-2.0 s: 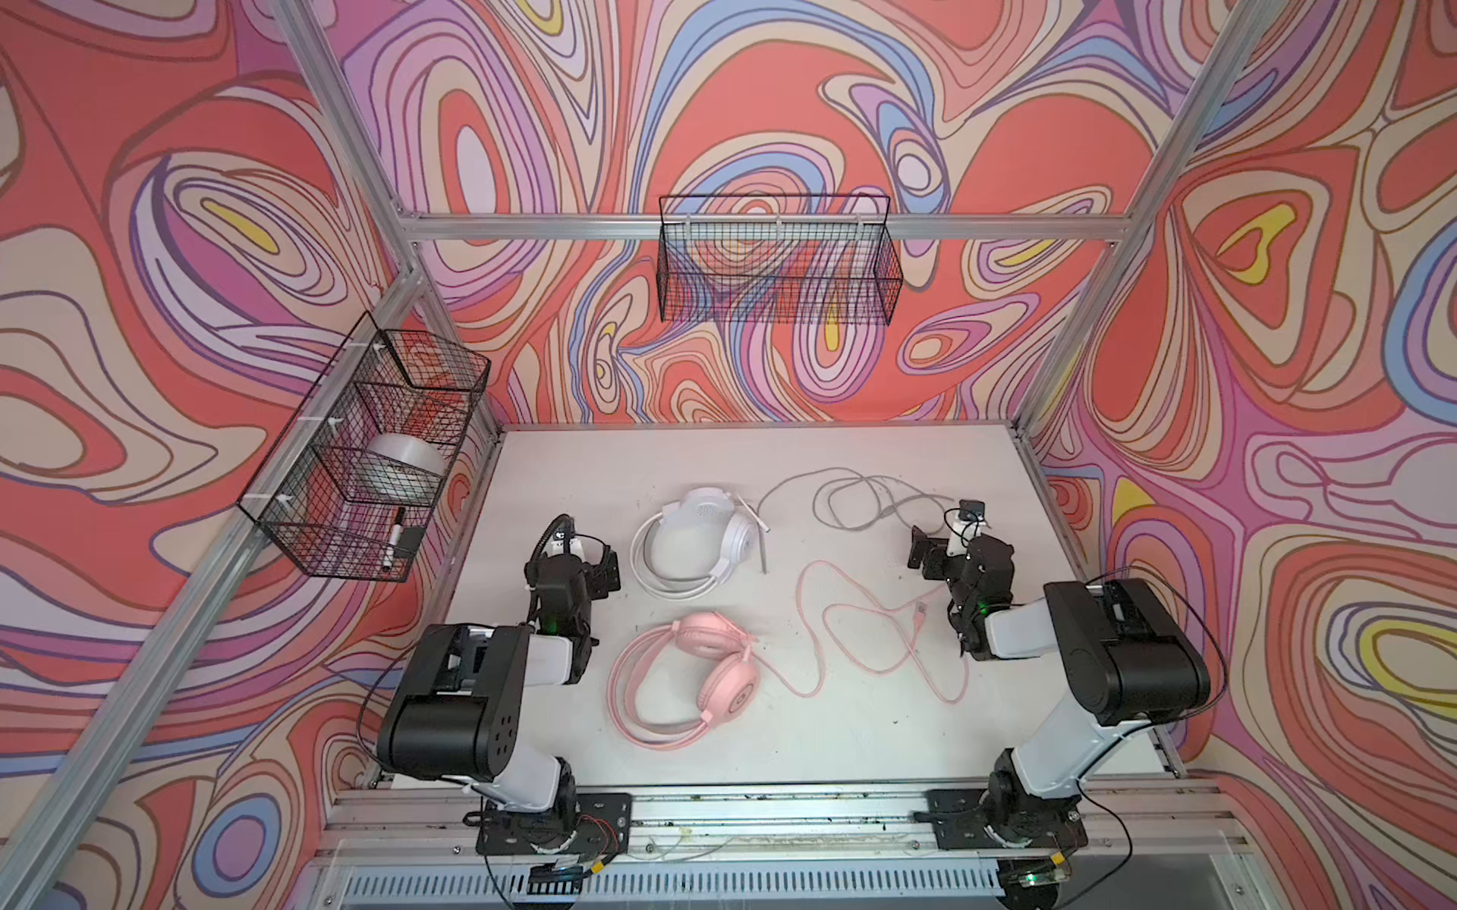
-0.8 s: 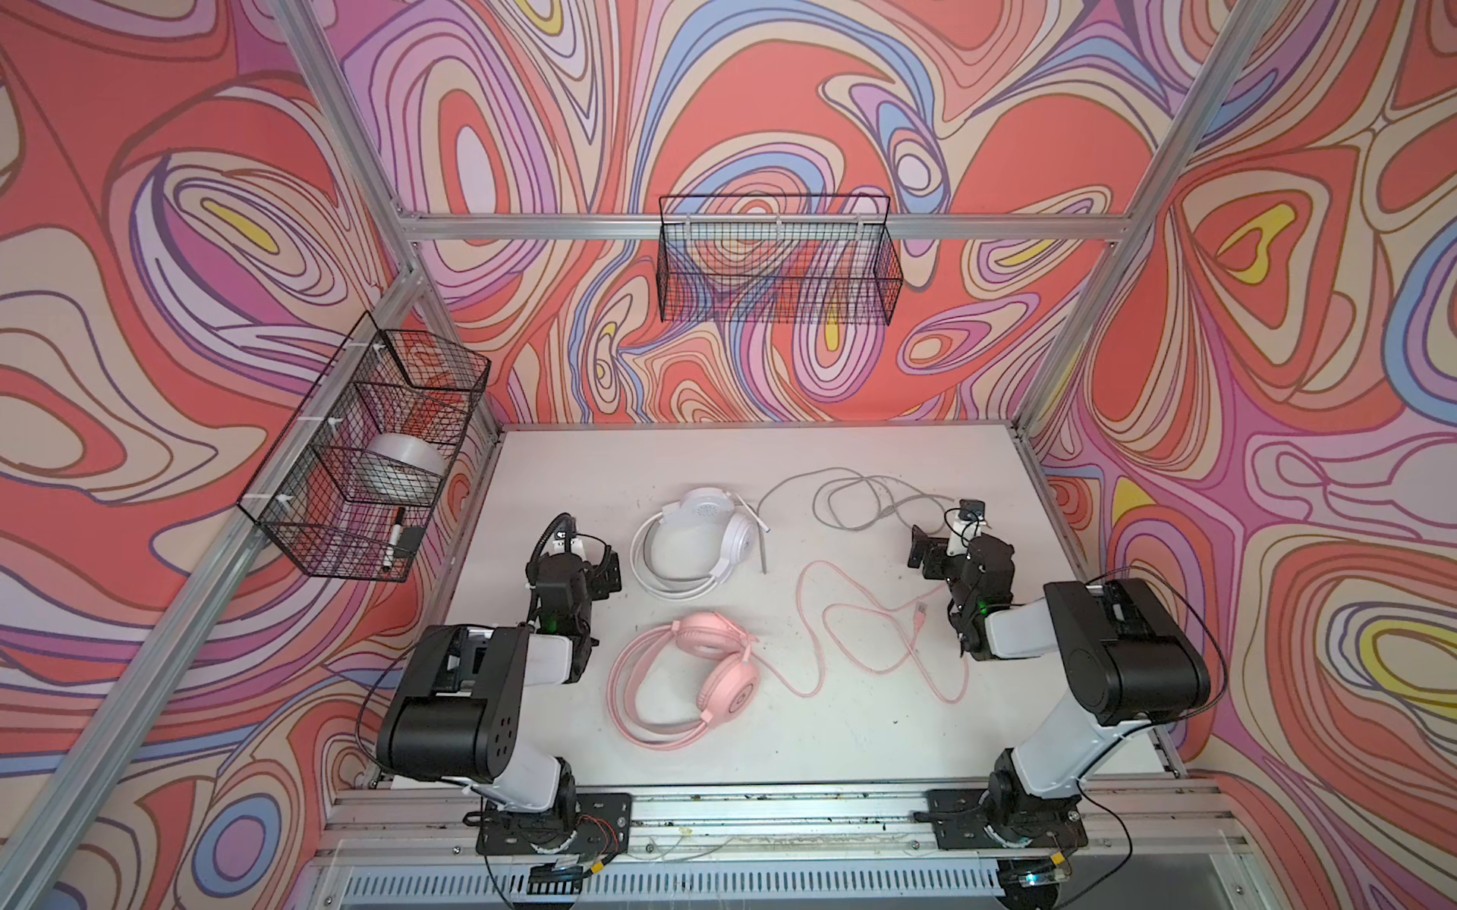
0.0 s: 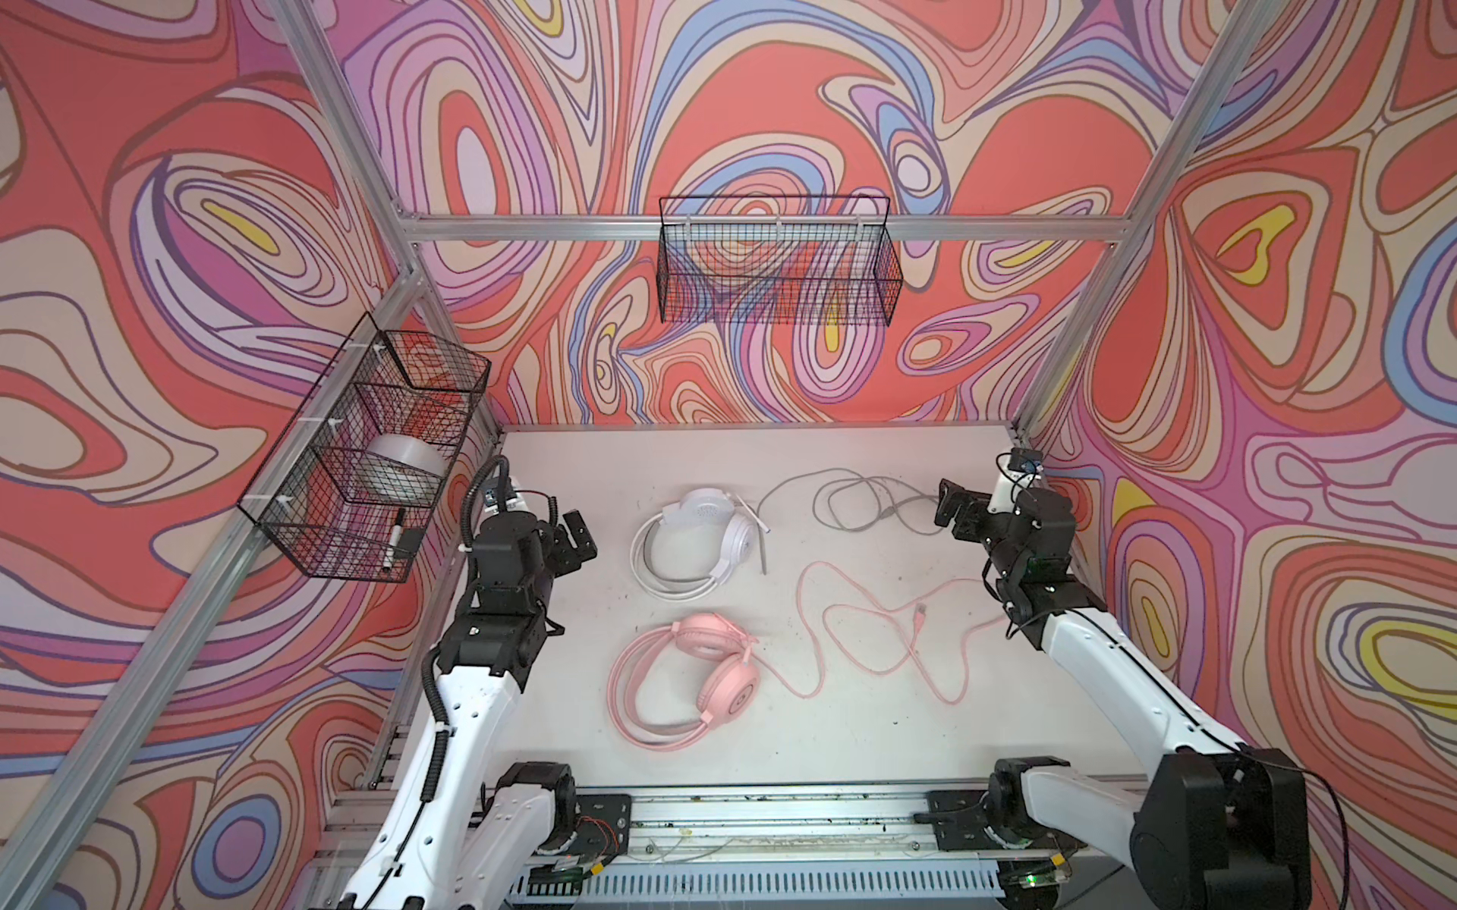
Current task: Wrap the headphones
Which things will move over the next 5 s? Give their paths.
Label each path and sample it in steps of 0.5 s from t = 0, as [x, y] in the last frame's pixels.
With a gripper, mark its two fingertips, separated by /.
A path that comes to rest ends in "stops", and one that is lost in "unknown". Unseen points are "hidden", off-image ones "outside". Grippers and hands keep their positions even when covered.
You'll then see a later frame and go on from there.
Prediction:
pink headphones with cable: [694, 676] [694, 676] [694, 676] [694, 676] [694, 674] [698, 664] [706, 648] stops
robot's left gripper: [514, 535]/[576, 513] [540, 646]/[598, 609] [579, 720]/[637, 684] [600, 721]/[647, 696] [605, 715]/[639, 699] [613, 688]/[635, 681] [619, 660]/[645, 654] [603, 664]/[655, 648] [607, 690]/[654, 672] [626, 688]/[651, 678] [638, 681]/[640, 680]
robot's right gripper: [943, 482]/[1000, 491] [929, 536]/[982, 550] [919, 553]/[970, 567] [916, 553]/[966, 567] [915, 560]/[965, 575] [914, 561]/[964, 576] [912, 563]/[963, 578] stops

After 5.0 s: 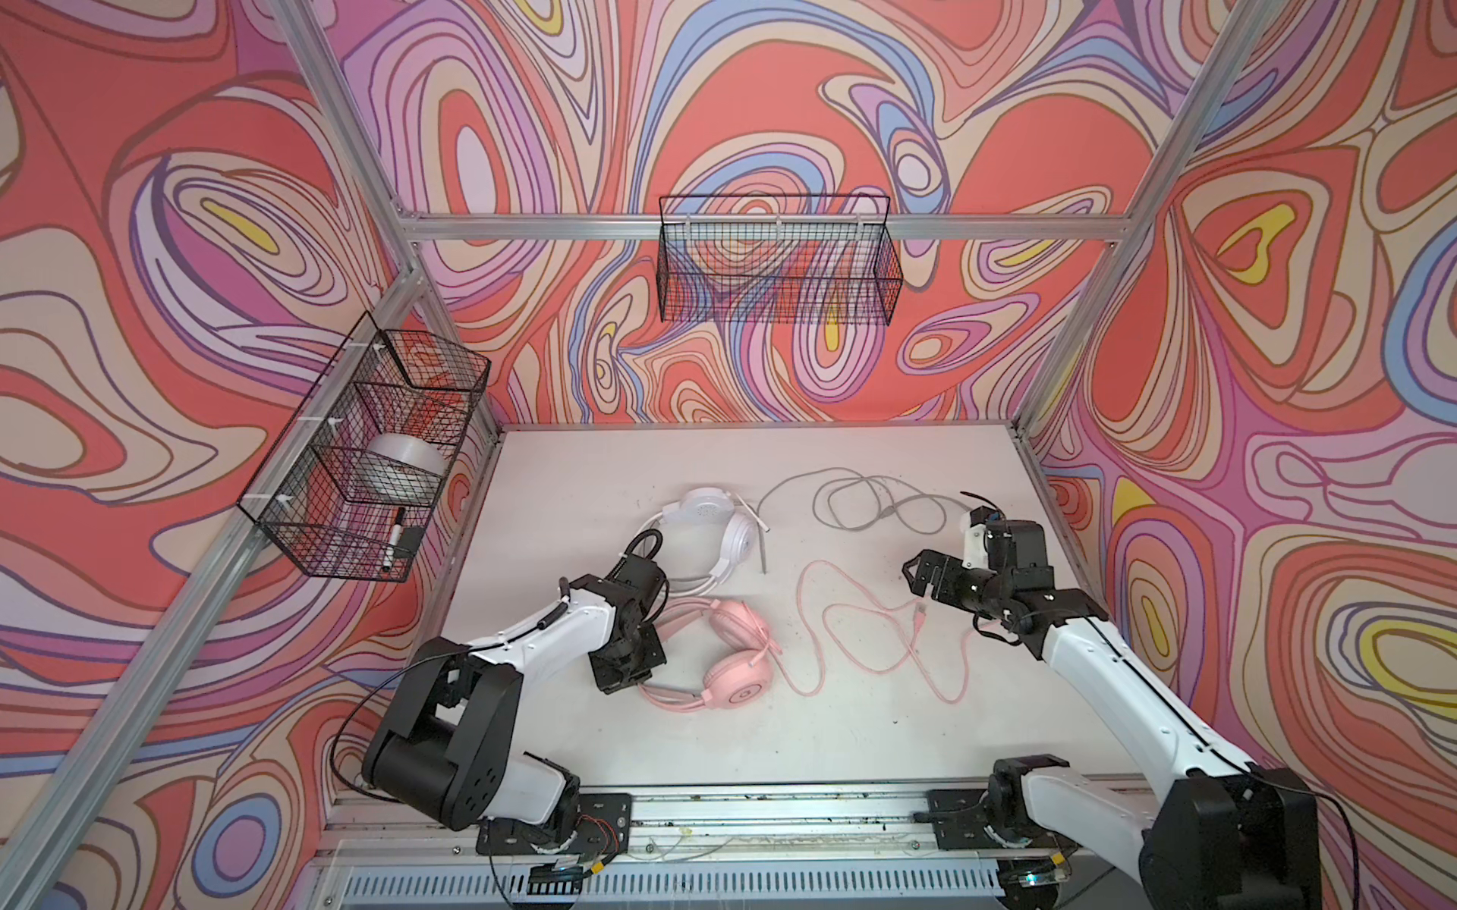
pink headphones with cable: [715, 653] [726, 632] [735, 621] [741, 598] [740, 587] [738, 578] [740, 578] [742, 578] [740, 582] [738, 590] [736, 599]
robot's left gripper: [638, 681]/[640, 680] [644, 639]/[646, 638] [651, 619]/[653, 618] [661, 596]/[663, 596] [661, 584]/[663, 583] [663, 575]/[665, 574] [666, 574]/[668, 574] [665, 576]/[667, 575] [666, 577]/[668, 576] [665, 580]/[667, 579] [659, 593]/[660, 592]
robot's right gripper: [905, 568]/[953, 583] [889, 578]/[933, 590] [850, 605]/[889, 616] [830, 611]/[867, 621] [807, 595]/[839, 597] [809, 622]/[839, 605] [782, 614]/[807, 599] [783, 604]/[805, 590] [786, 598]/[792, 595] [798, 561]/[799, 560] [774, 534]/[776, 532]

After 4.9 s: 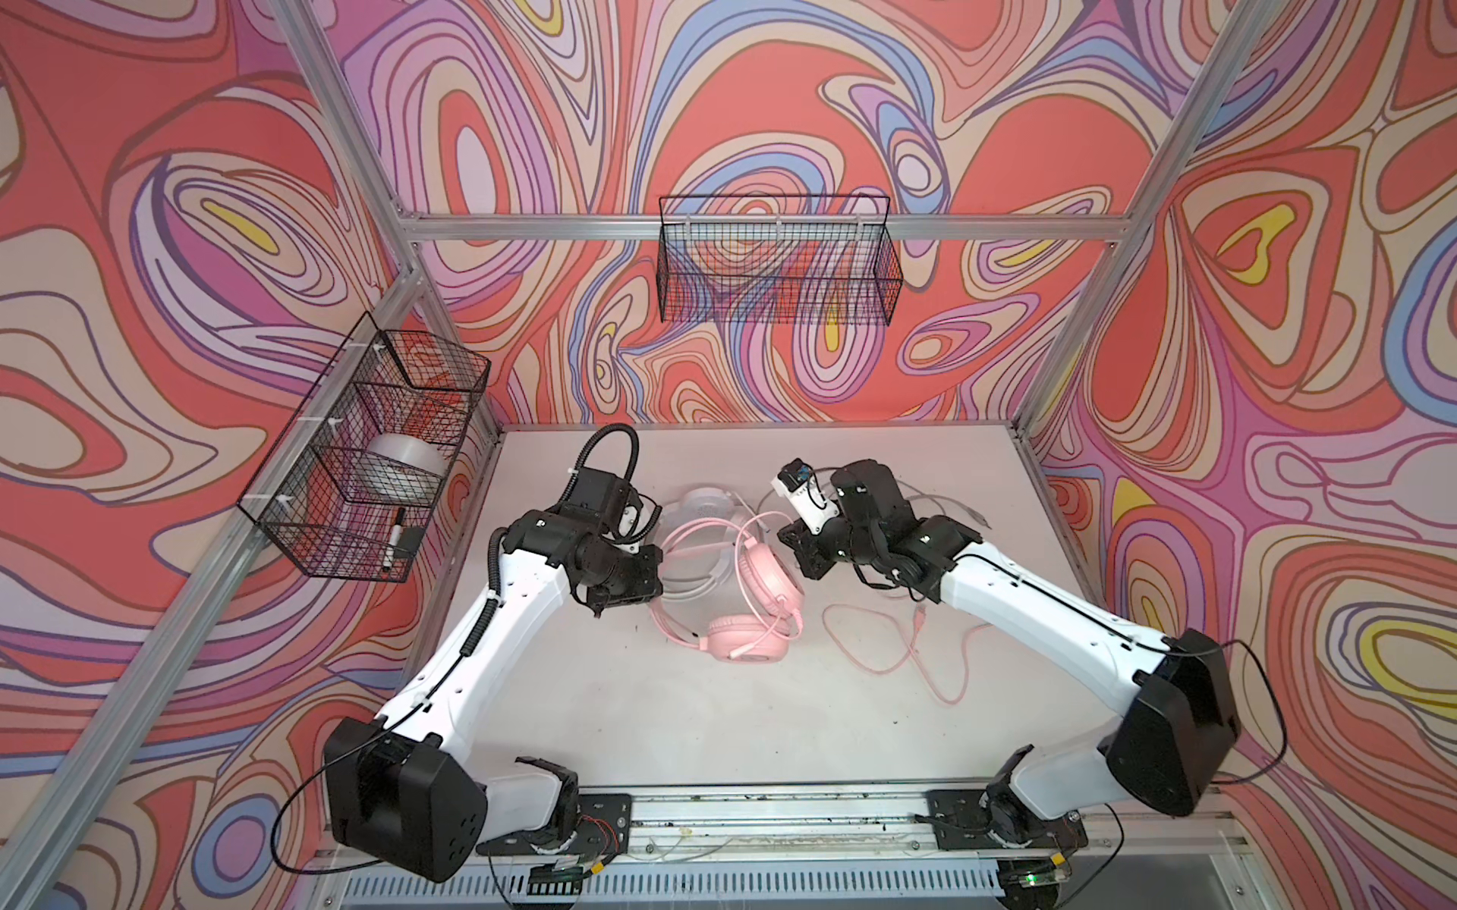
pink headphones with cable: [735, 596] [738, 612] [740, 613] [742, 609] [742, 605] [744, 599] [744, 592] [740, 568] [724, 538] [712, 528] [711, 530]
robot's left gripper: [659, 590]/[661, 590] [662, 601]/[664, 600] [669, 602]/[671, 601] [670, 597]/[672, 597] [668, 595]/[670, 594] [670, 593]/[672, 592] [670, 592]/[672, 592] [670, 581]/[672, 581] [648, 552]/[650, 551] [627, 555]/[629, 554] [626, 556]/[628, 555]
robot's right gripper: [779, 536]/[781, 535] [763, 552]/[764, 551] [764, 569]/[776, 562] [787, 575]/[818, 561] [840, 569]/[878, 560] [852, 584]/[884, 576] [859, 580]/[868, 578] [859, 601]/[860, 600] [842, 609]/[843, 608] [827, 631]/[828, 630] [806, 630]/[807, 628]

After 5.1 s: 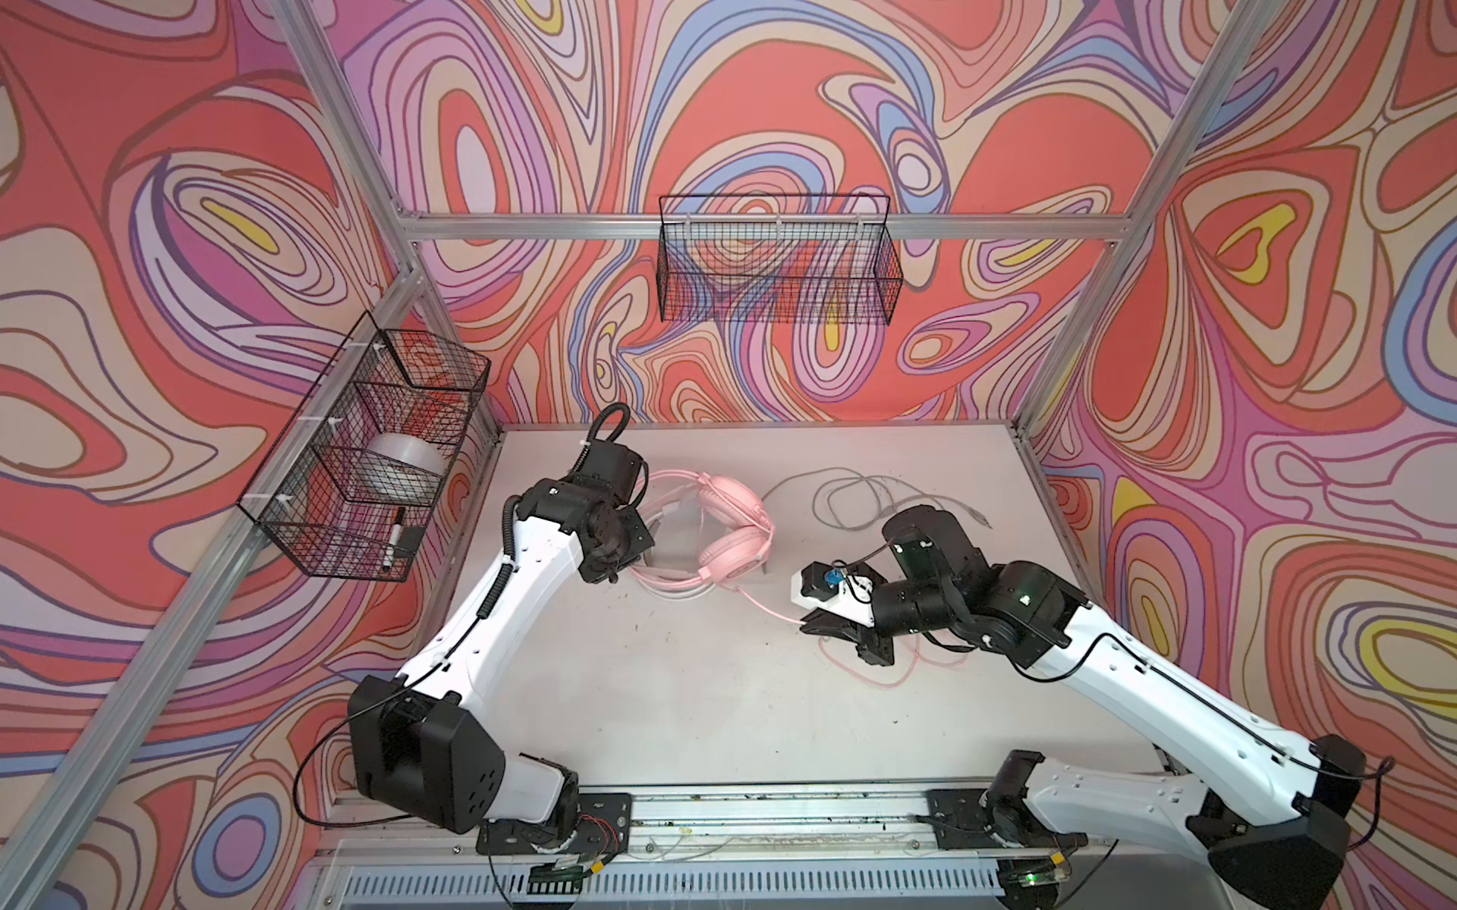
pink headphones with cable: [710, 530] [717, 544] [726, 555] [742, 579] [748, 606] [753, 614] [759, 611] [760, 607] [757, 595] [753, 583] [743, 570]
robot's left gripper: [626, 556]/[628, 555] [634, 567]/[636, 567] [643, 570]/[645, 569] [661, 582]/[663, 581] [663, 597]/[665, 597] [670, 603]/[672, 603] [677, 604]/[679, 603] [679, 602]/[681, 602] [677, 596]/[679, 596] [674, 592]/[676, 591] [664, 585]/[665, 584]
robot's right gripper: [803, 628]/[803, 626] [785, 613]/[785, 611] [773, 561]/[773, 559] [798, 504]/[798, 502] [813, 490]/[814, 490] [810, 522]/[811, 522] [807, 549]/[814, 546] [817, 571]/[836, 566] [849, 606]/[872, 602] [859, 623]/[884, 622] [860, 630]/[883, 630]

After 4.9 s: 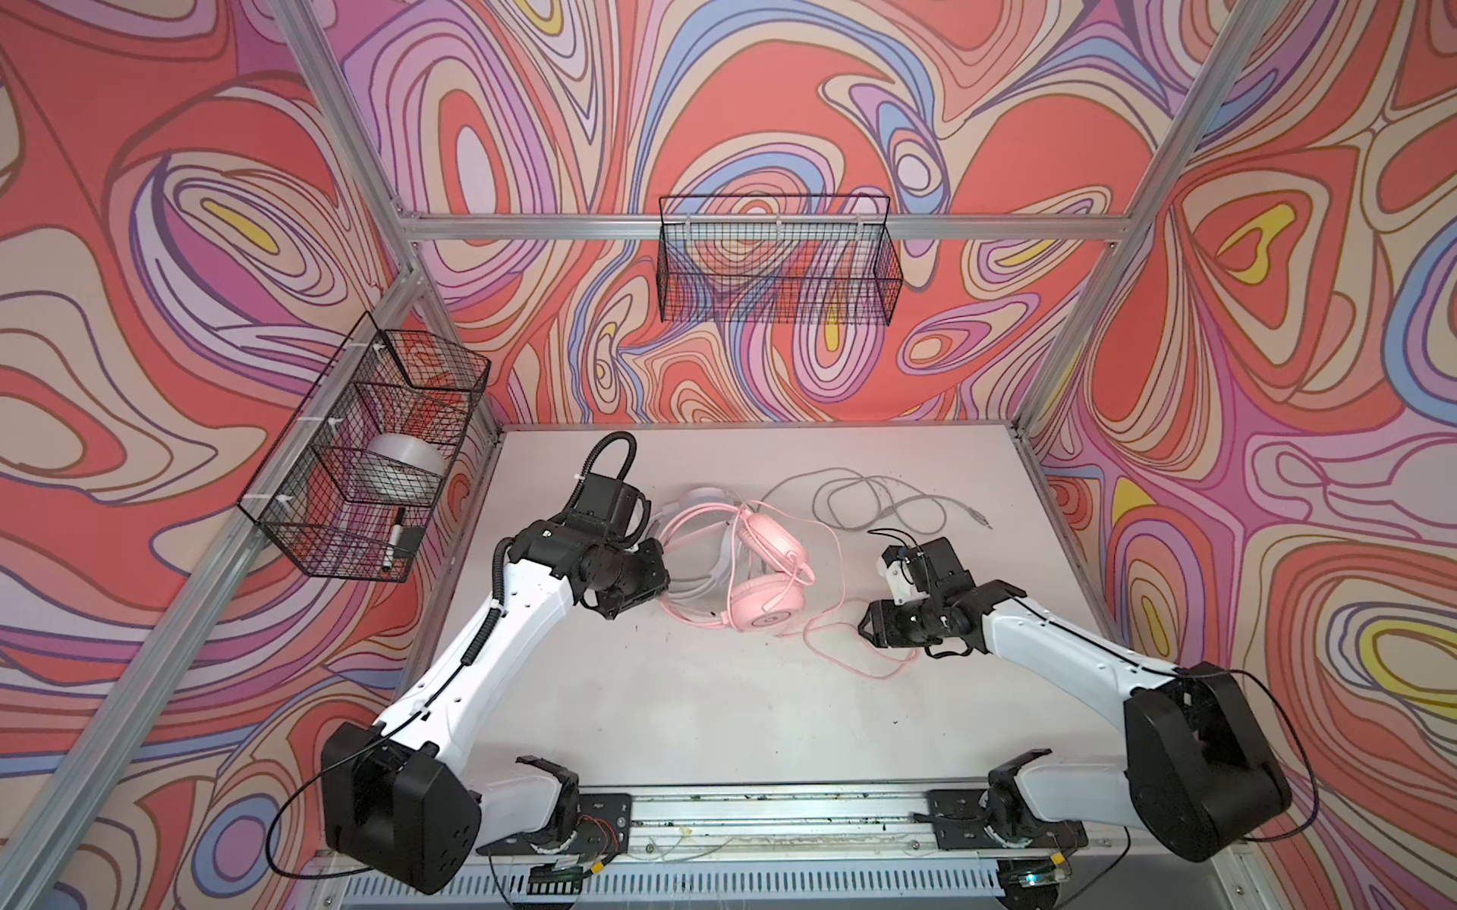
pink headphones with cable: [744, 571] [740, 564] [734, 557] [728, 546] [723, 530] [720, 519] [715, 528] [711, 531] [709, 532] [704, 533] [697, 534]
robot's left gripper: [665, 587]/[666, 586] [661, 584]/[663, 583] [657, 582]/[659, 581] [650, 576]/[652, 574] [647, 565]/[649, 563] [637, 543]/[639, 542] [635, 560]/[637, 559] [631, 565]/[633, 563] [630, 565]/[632, 564] [625, 564]/[627, 563] [616, 566]/[617, 565]
robot's right gripper: [860, 630]/[884, 629] [855, 637]/[871, 636] [860, 635]/[861, 635] [840, 619]/[841, 618] [833, 623]/[834, 622] [845, 623]/[853, 620] [827, 629]/[844, 622] [816, 674]/[833, 667] [818, 672]/[826, 668] [808, 664]/[809, 663] [858, 600]/[859, 599]

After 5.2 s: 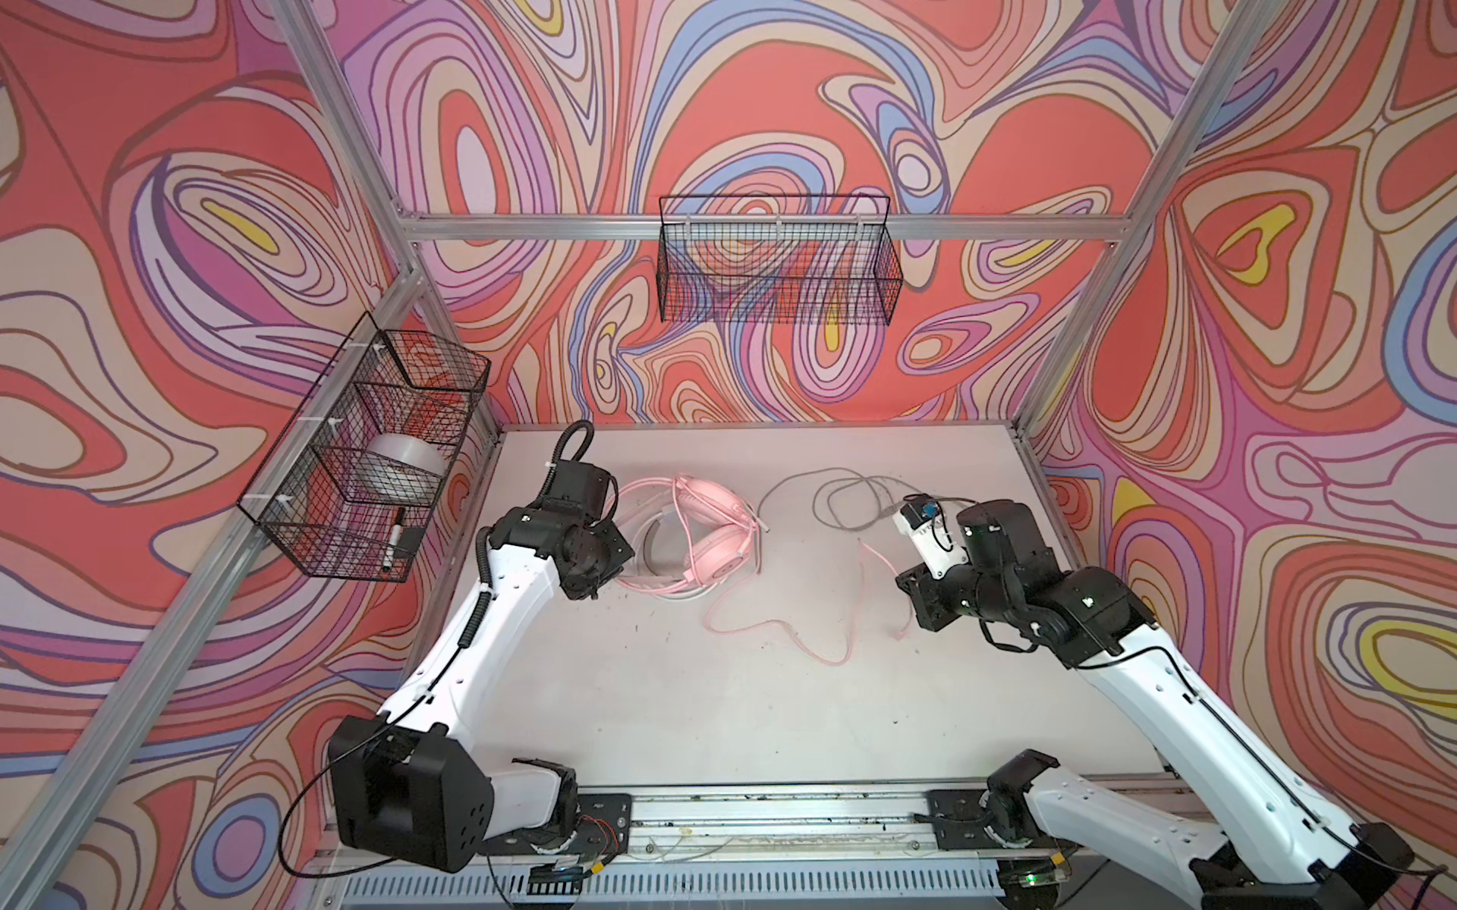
pink headphones with cable: [694, 535] [694, 540] [695, 543] [697, 541] [697, 541] [697, 541] [697, 536] [701, 536] [708, 541] [715, 548] [722, 557]
robot's left gripper: [611, 567]/[613, 566] [607, 572]/[608, 570] [612, 578]/[614, 577] [614, 575]/[616, 574] [614, 575]/[616, 574] [612, 575]/[614, 574] [611, 570]/[613, 569] [614, 568]/[616, 566] [632, 567]/[634, 566] [637, 572]/[639, 571] [643, 576]/[645, 575]
robot's right gripper: [899, 580]/[900, 580] [931, 590]/[933, 589] [894, 571]/[917, 565] [824, 620]/[844, 610] [799, 633]/[817, 625] [792, 629]/[803, 624] [801, 638]/[802, 638] [804, 632]/[805, 631] [781, 610]/[782, 609] [774, 597]/[774, 595] [774, 592]/[774, 591]

